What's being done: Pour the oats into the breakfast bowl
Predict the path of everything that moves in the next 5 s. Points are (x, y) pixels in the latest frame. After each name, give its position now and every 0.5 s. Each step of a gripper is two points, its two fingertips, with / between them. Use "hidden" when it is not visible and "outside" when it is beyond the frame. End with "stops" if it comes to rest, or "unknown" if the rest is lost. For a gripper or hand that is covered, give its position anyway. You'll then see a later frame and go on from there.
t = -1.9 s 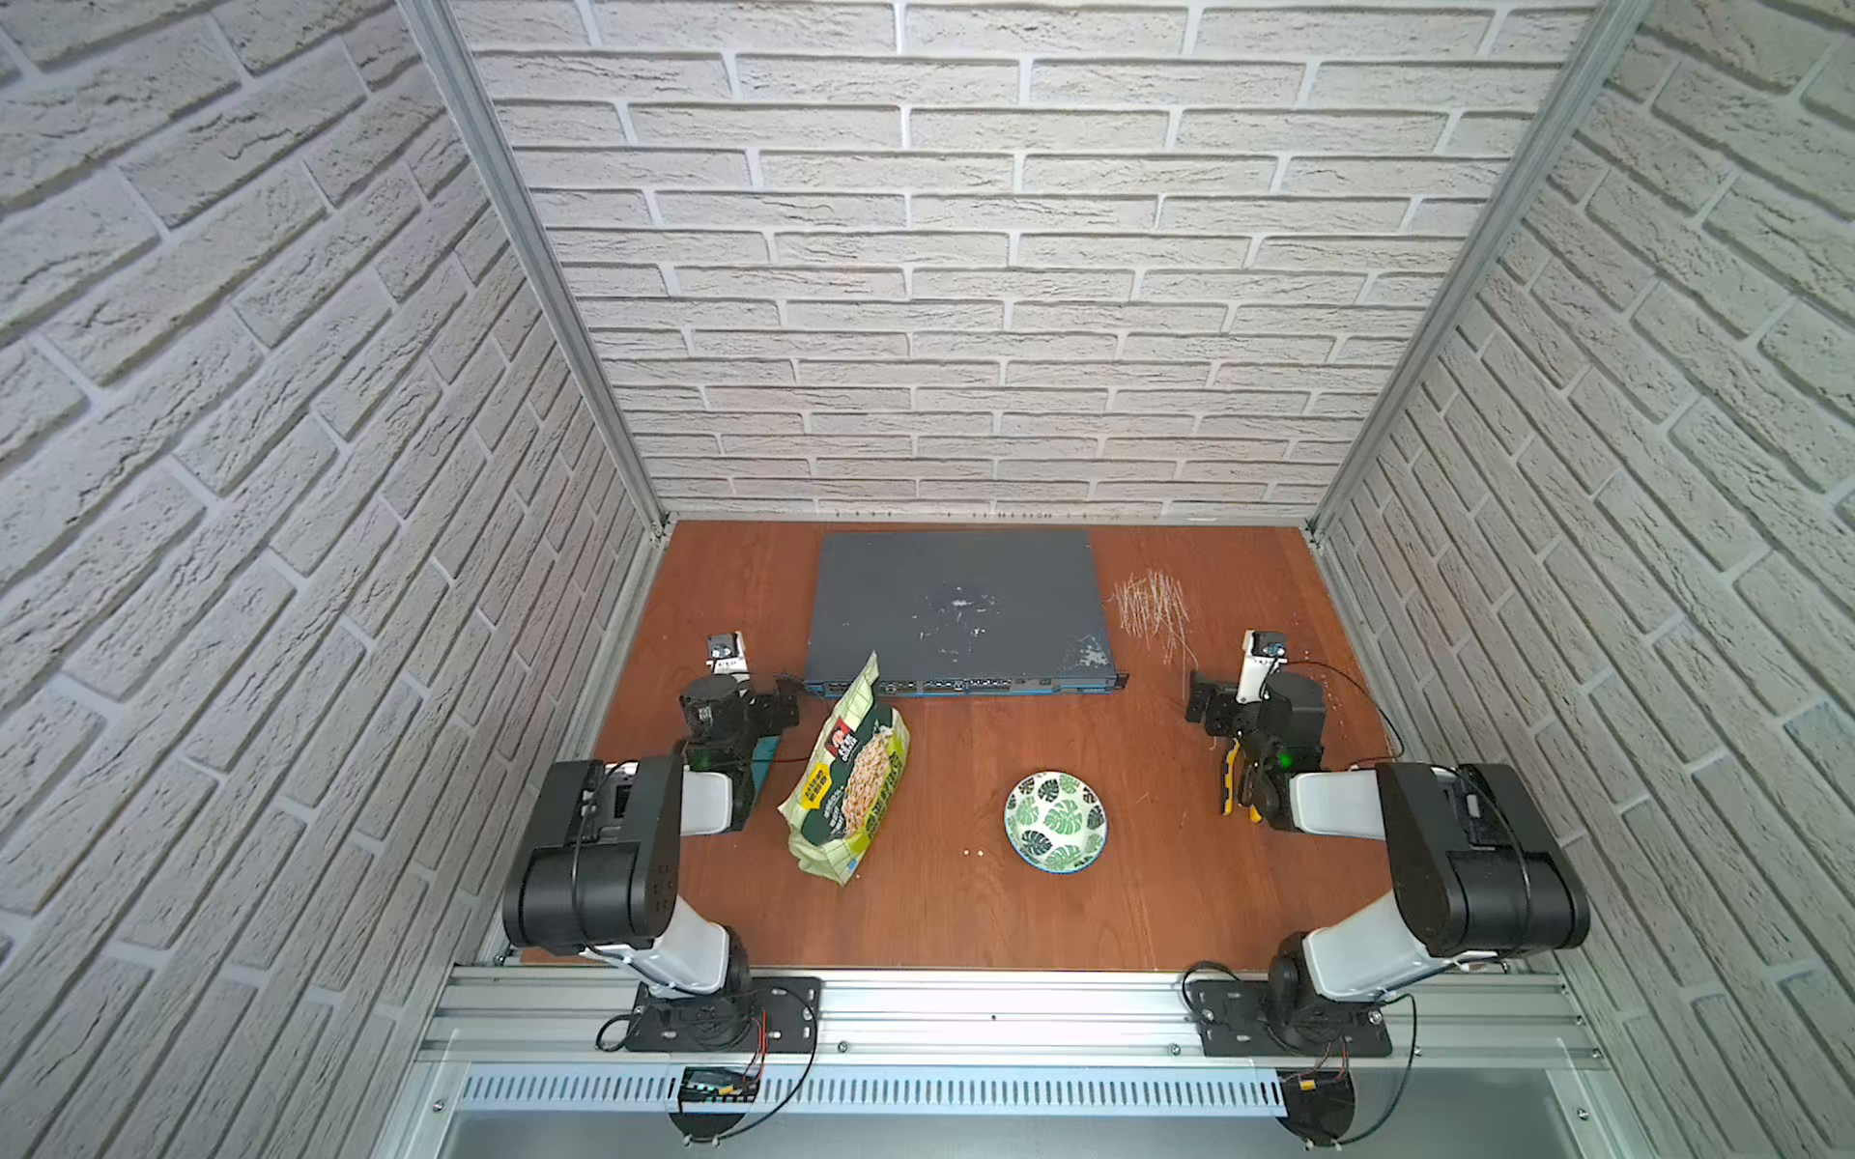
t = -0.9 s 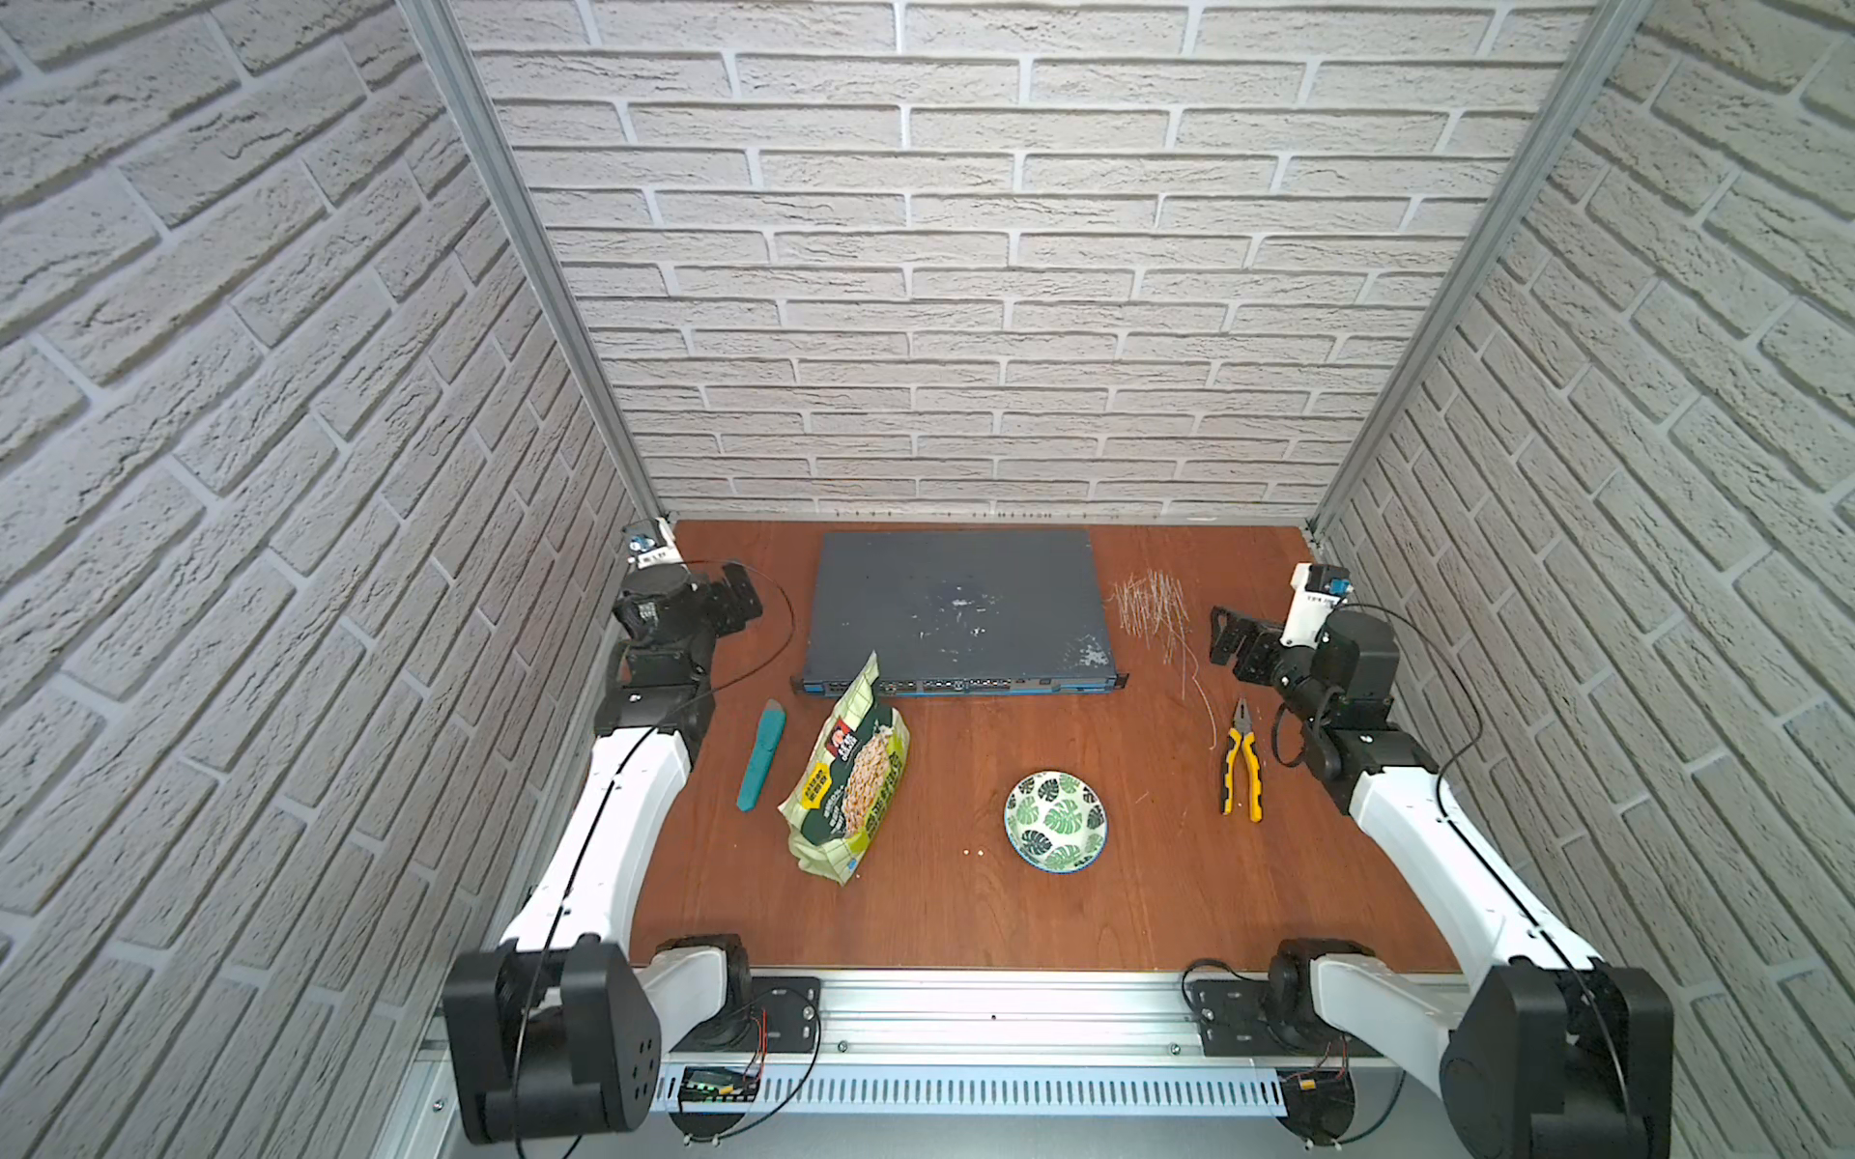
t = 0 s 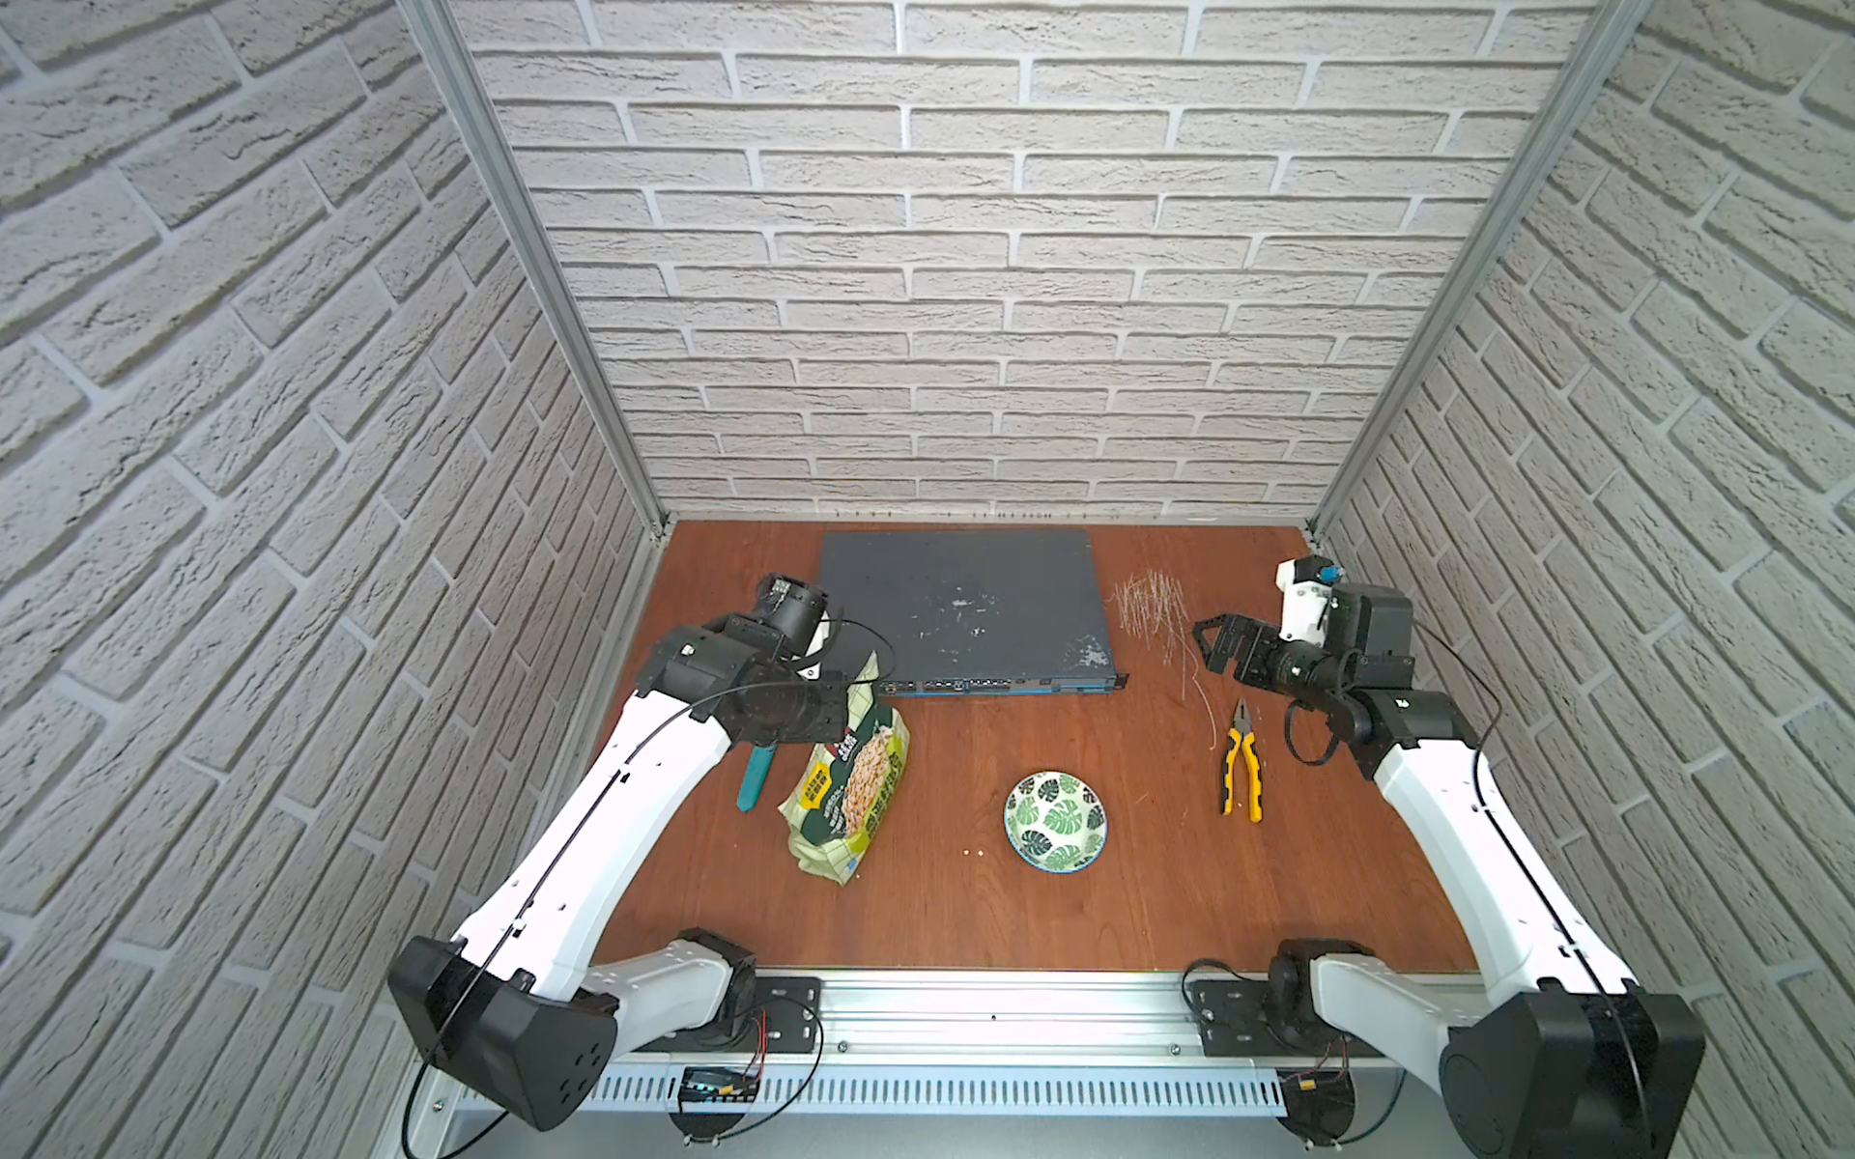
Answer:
yellow-green oats bag: (846, 777) (867, 774) (948, 765) stops
robot's left gripper: (814, 724)/(851, 722) (878, 728)/(878, 728) (945, 707)/(945, 707) (909, 671)/(941, 664) (872, 720)/(893, 711) (881, 718)/(902, 709) (880, 718)/(902, 709) (880, 718)/(902, 709) (880, 718)/(902, 709) (884, 718)/(907, 709) (903, 718)/(925, 709)
robot's right gripper: (1193, 628)/(1252, 645) (1194, 627)/(1254, 646) (1185, 630)/(1241, 651) (1096, 651)/(1137, 664) (958, 692)/(992, 697) (941, 710)/(975, 714) stops

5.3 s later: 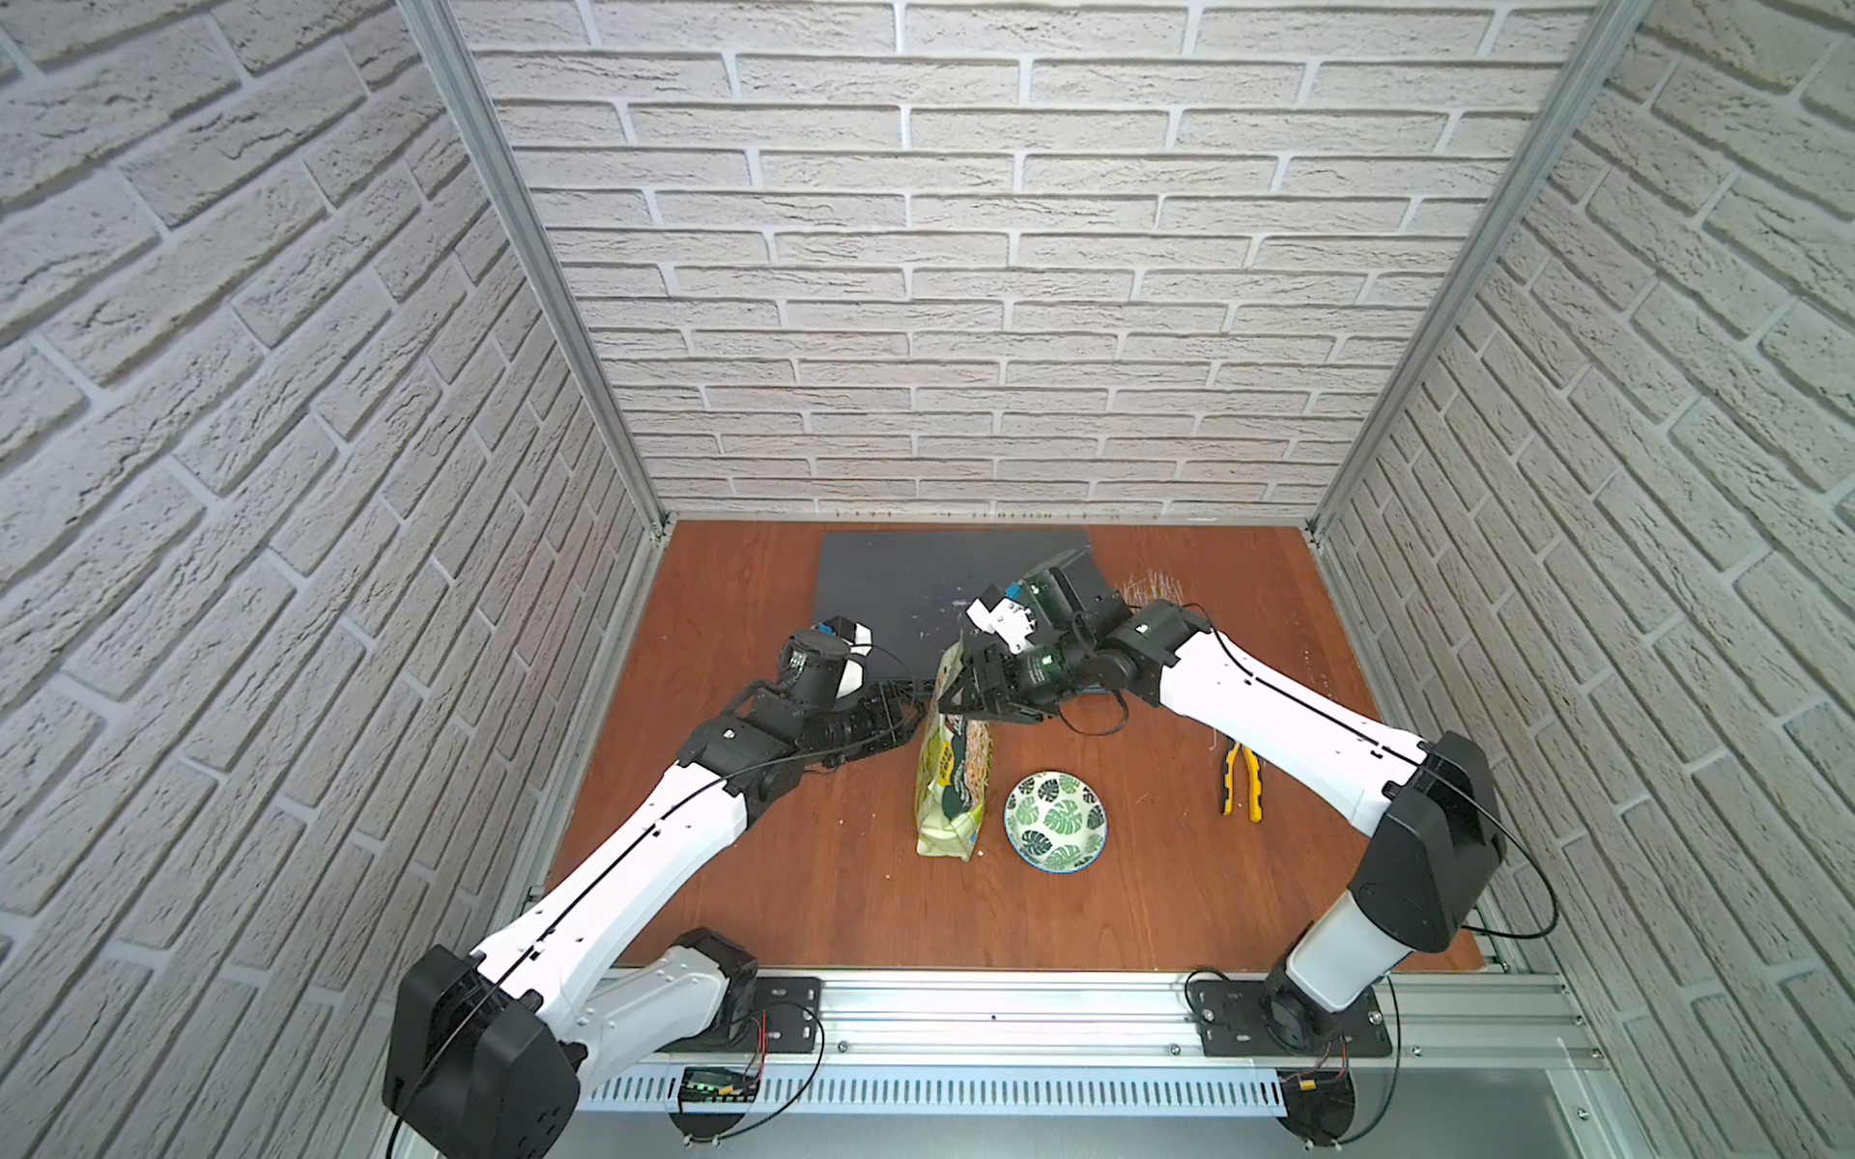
robot's left gripper: (907, 721)/(930, 712) (906, 721)/(929, 712) (907, 721)/(930, 712) (907, 722)/(932, 712) (919, 701)/(943, 691) (934, 698)/(944, 692) stops

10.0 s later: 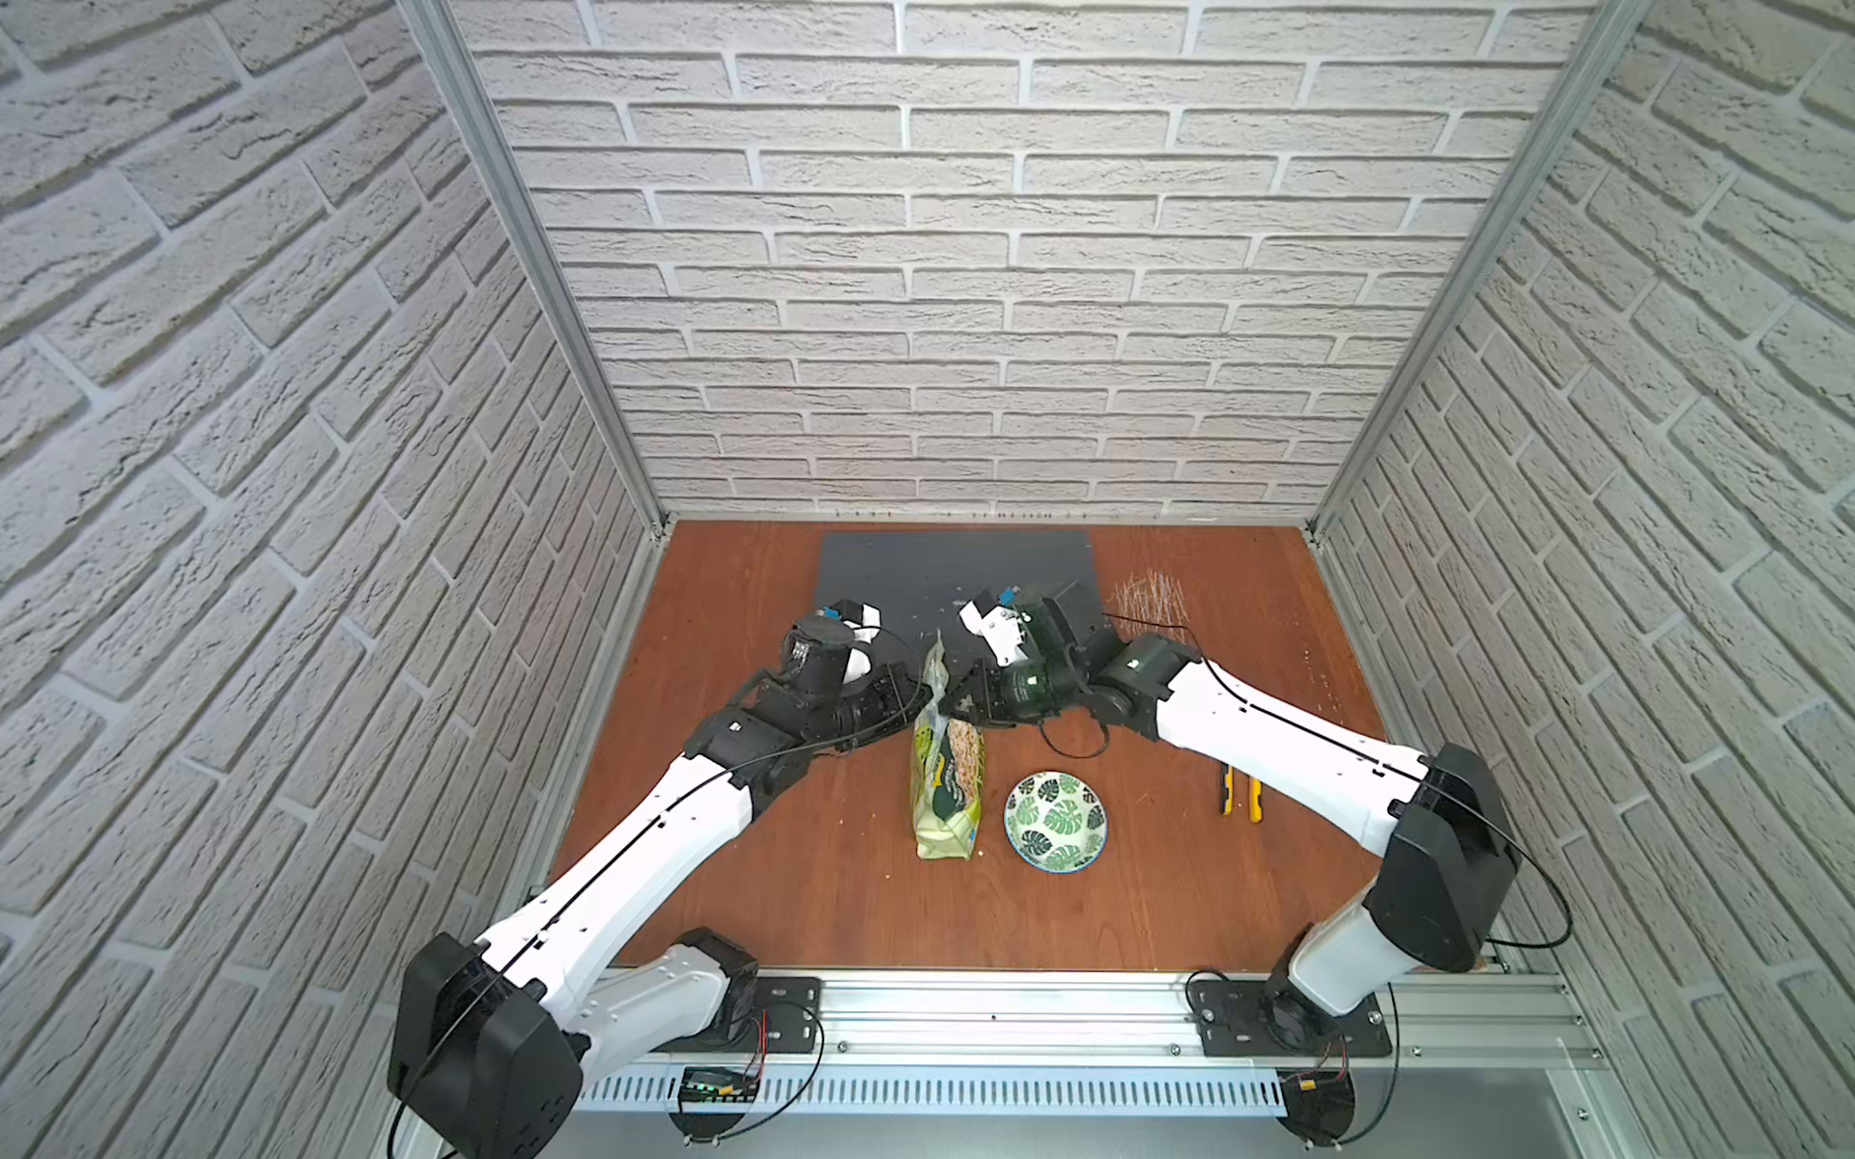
robot's left gripper: (932, 692)/(932, 692) (926, 695)/(926, 695) (916, 693)/(940, 682) (929, 695)/(951, 686) (923, 708)/(940, 703) (936, 704)/(952, 699) (943, 697)/(943, 697) (940, 700)/(940, 700) (930, 700)/(930, 700) (916, 707)/(916, 707) (878, 716)/(878, 716)
robot's right gripper: (941, 710)/(941, 710) (945, 711)/(945, 711) (946, 713)/(946, 713) (946, 713)/(946, 713) (947, 714)/(947, 714) (948, 715)/(948, 715) (949, 713)/(950, 713) (935, 716)/(942, 715) (942, 713)/(942, 713) (970, 704)/(970, 704) (992, 671)/(992, 671)

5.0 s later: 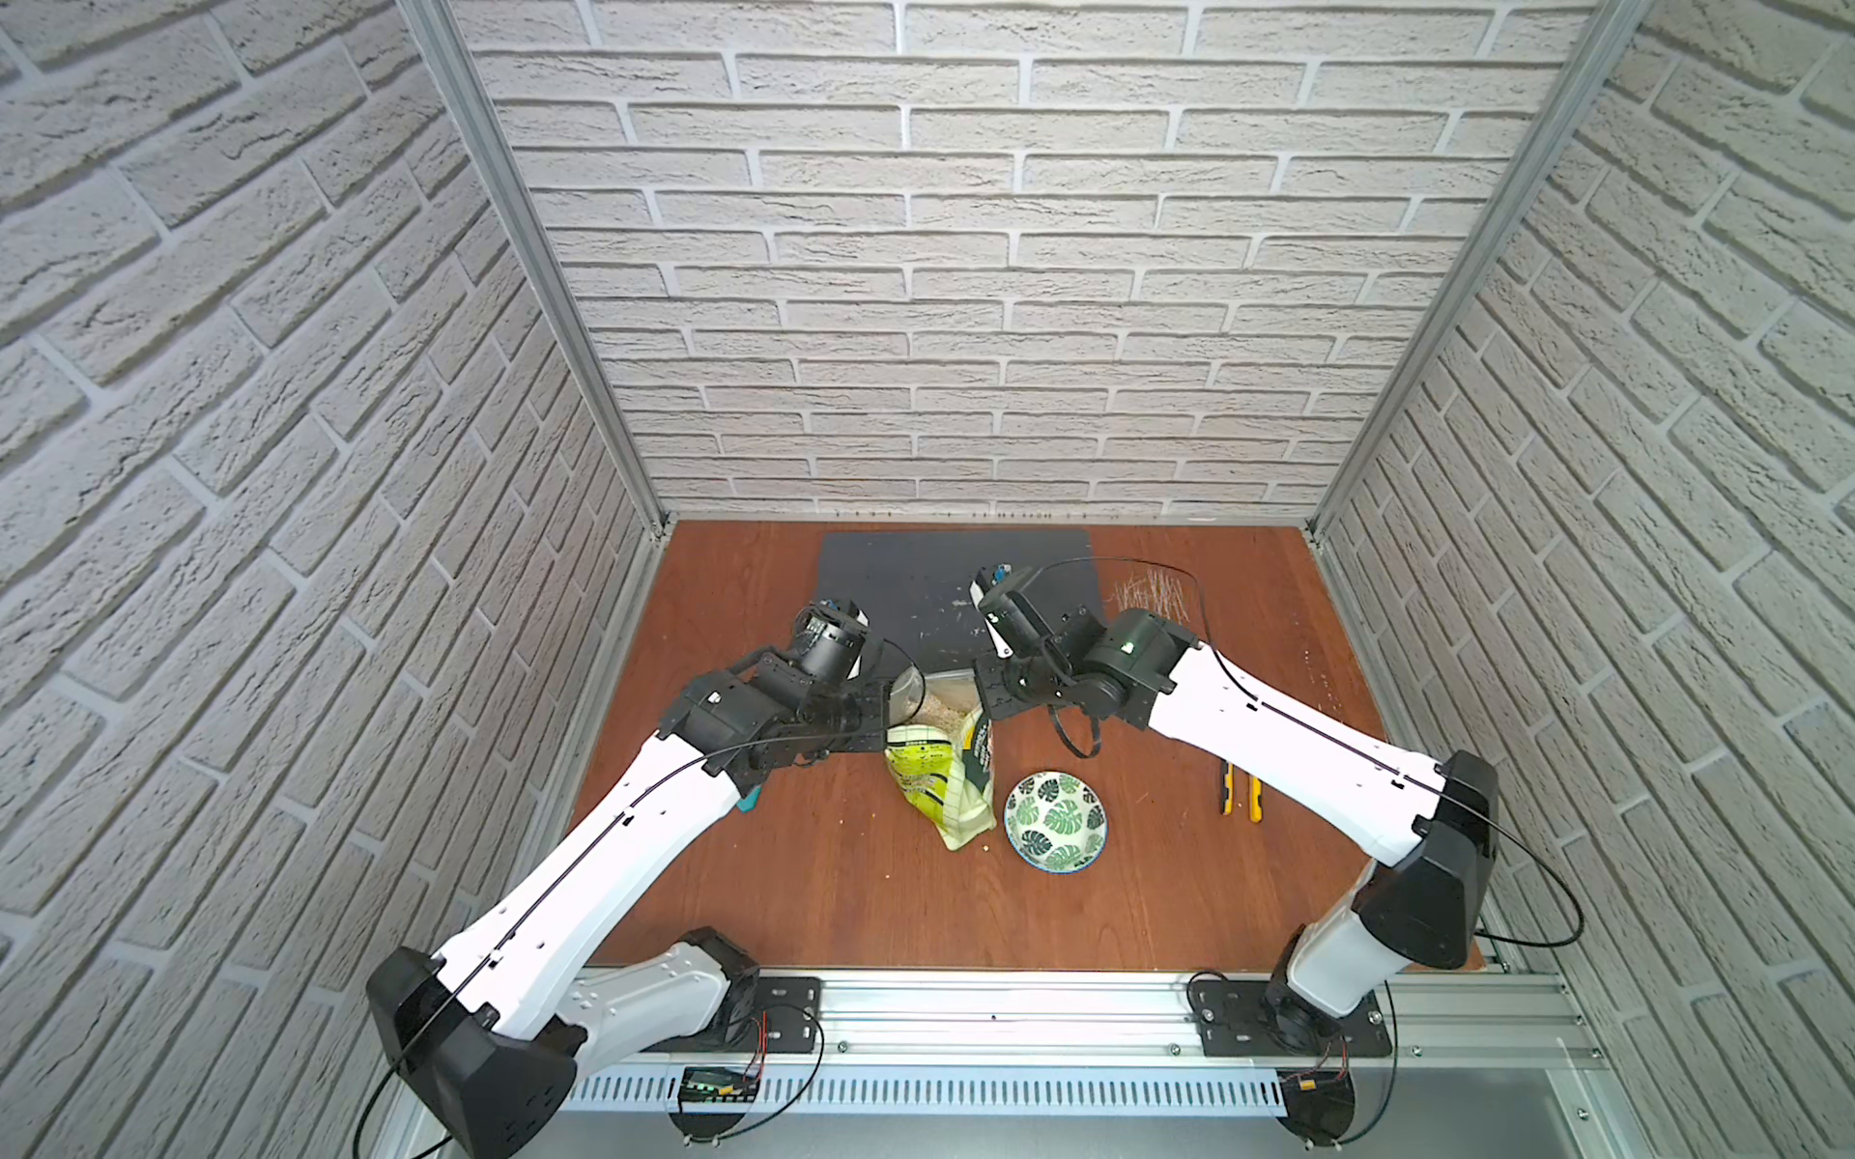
yellow-green oats bag: (939, 753) (939, 753) (936, 753) (934, 755) (923, 755) (907, 753) (896, 750) (888, 748) (897, 732) (997, 677) (1113, 643)
robot's left gripper: (878, 716)/(878, 716) (867, 702)/(904, 700) (864, 684)/(895, 683) (876, 690)/(876, 690) (864, 700)/(864, 700) (849, 705)/(849, 705) (830, 711)/(830, 711) (807, 724)/(807, 724) (758, 711)/(795, 700) (755, 694)/(797, 680) (921, 722)/(962, 713)
robot's right gripper: (992, 671)/(992, 671) (964, 686)/(965, 686) (961, 689)/(961, 689) (966, 688)/(994, 676) (957, 808)/(995, 749) (912, 822)/(947, 754) (905, 807)/(939, 753) (914, 766)/(917, 761) (932, 754)/(936, 746) (1001, 702)/(1006, 693) (1175, 680)/(1184, 673)

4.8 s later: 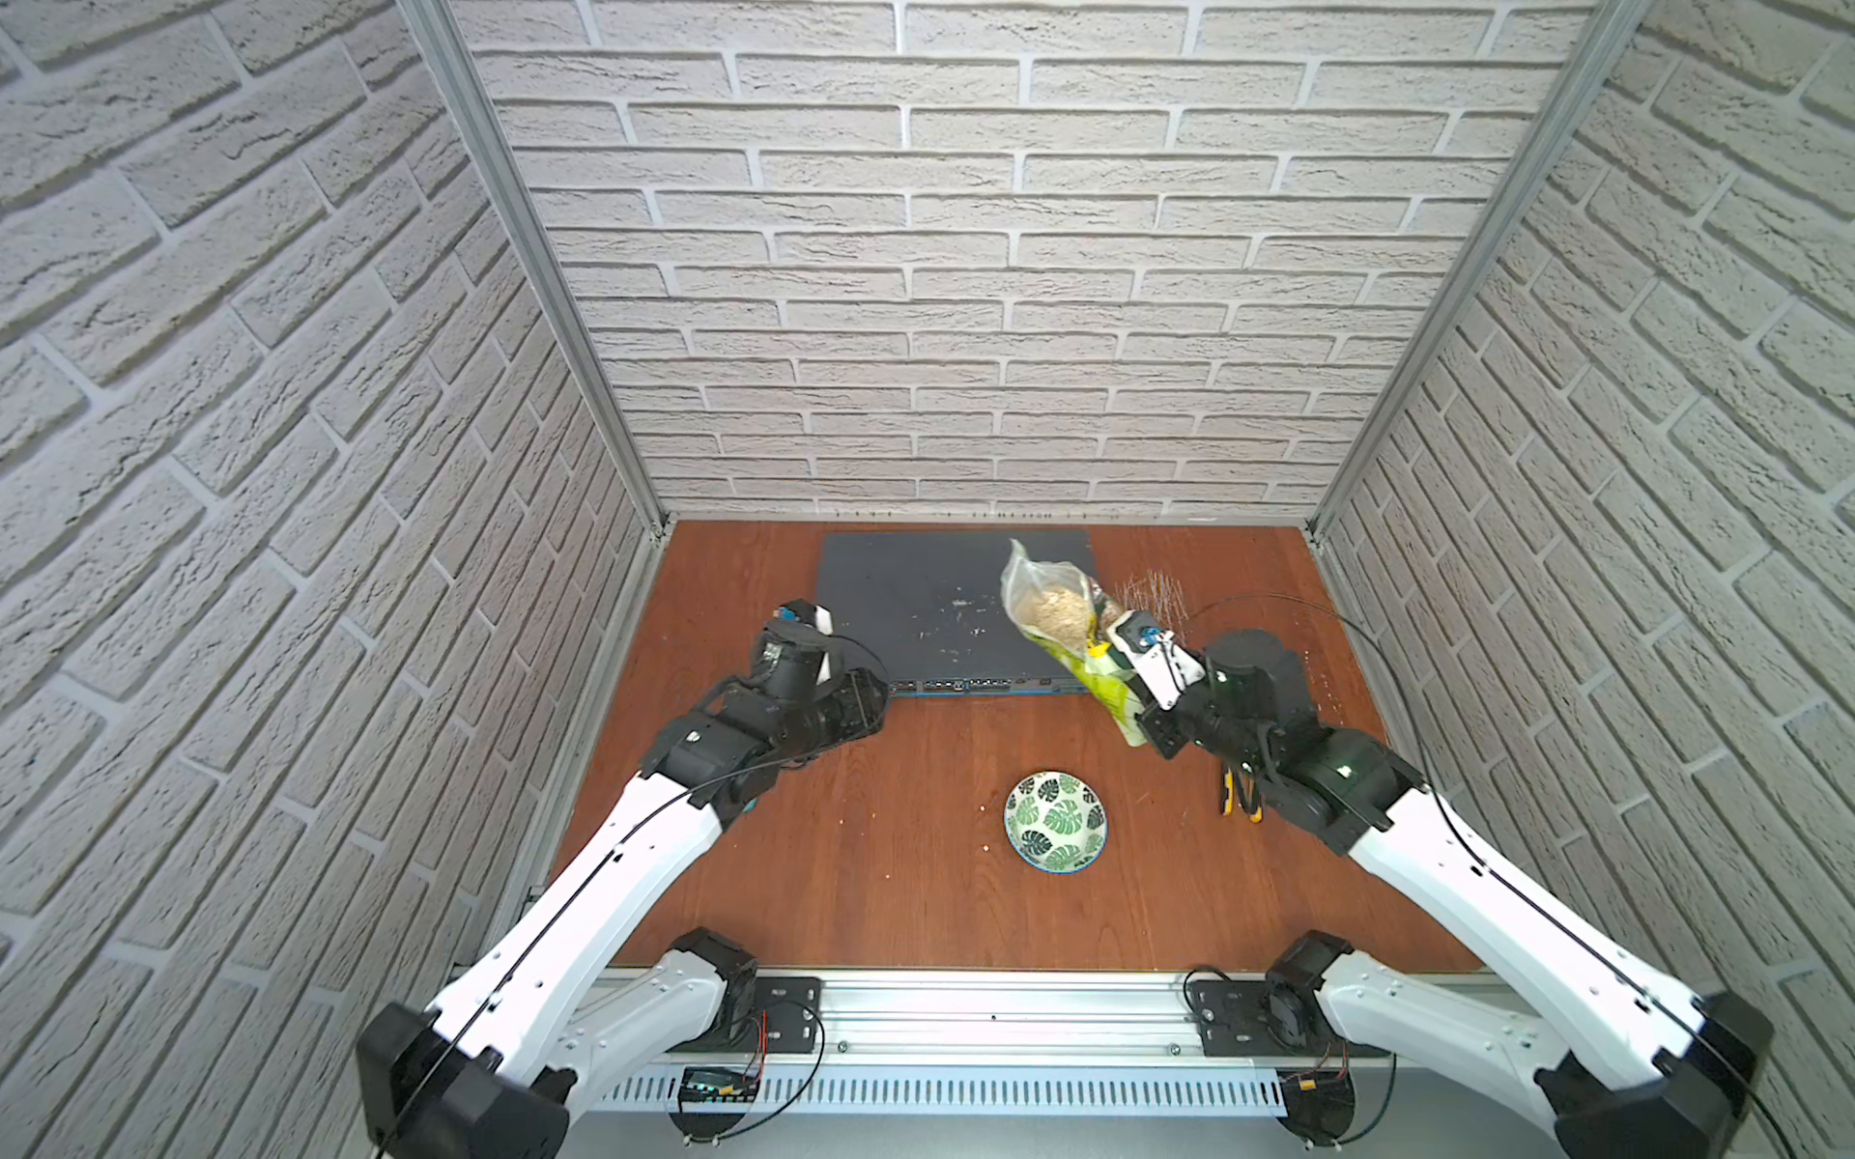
yellow-green oats bag: (1084, 635) (1156, 655) (1159, 655) (1159, 658) (1129, 676) (1072, 711) (1049, 701) (1040, 689) (1040, 686) (1038, 678) (1038, 671)
green leaf-patterned bowl: (1055, 820) (1055, 820) (1055, 819) (1058, 806) (974, 762) (960, 756) stops
robot's left gripper: (851, 704)/(891, 693) (973, 768)/(1013, 760) (1017, 791)/(1039, 787) (1029, 796)/(1029, 795) (939, 759)/(940, 758) (921, 765)/(928, 762) (858, 736)/(894, 719) (762, 725)/(810, 684) (745, 736)/(794, 691) stops
robot's right gripper: (1119, 673)/(1127, 665) (1196, 697)/(1206, 691) (1201, 697)/(1211, 690) (1201, 697)/(1211, 691) (1179, 710)/(1187, 702) (1125, 725)/(1128, 715) (1084, 705)/(1083, 695) (1066, 693)/(1062, 684) (1060, 690)/(1055, 682) stops

